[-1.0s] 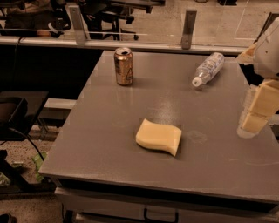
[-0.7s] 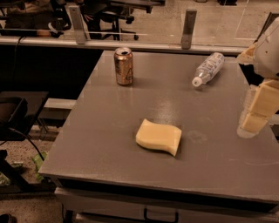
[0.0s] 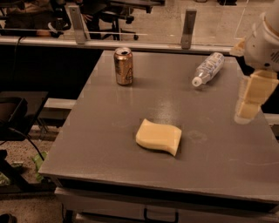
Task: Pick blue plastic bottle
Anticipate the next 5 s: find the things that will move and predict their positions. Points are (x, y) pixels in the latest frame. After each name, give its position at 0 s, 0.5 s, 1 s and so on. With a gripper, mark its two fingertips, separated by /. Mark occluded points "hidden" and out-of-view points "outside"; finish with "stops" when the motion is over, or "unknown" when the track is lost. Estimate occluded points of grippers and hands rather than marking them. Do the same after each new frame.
clear plastic bottle with blue label: (209, 69) (209, 69) (209, 69) (209, 69) (209, 69) (209, 69) (209, 69) (210, 70) (212, 71) (208, 64) (205, 58)
robot gripper: (230, 53)/(241, 121) (223, 40)/(239, 103) (212, 39)/(237, 93) (203, 44)/(236, 88) (198, 49)/(236, 86) (193, 53)/(236, 83) (190, 59)/(234, 83) (197, 67)/(224, 81) (201, 68)/(217, 80) (197, 61)/(210, 74) (194, 55)/(206, 69)

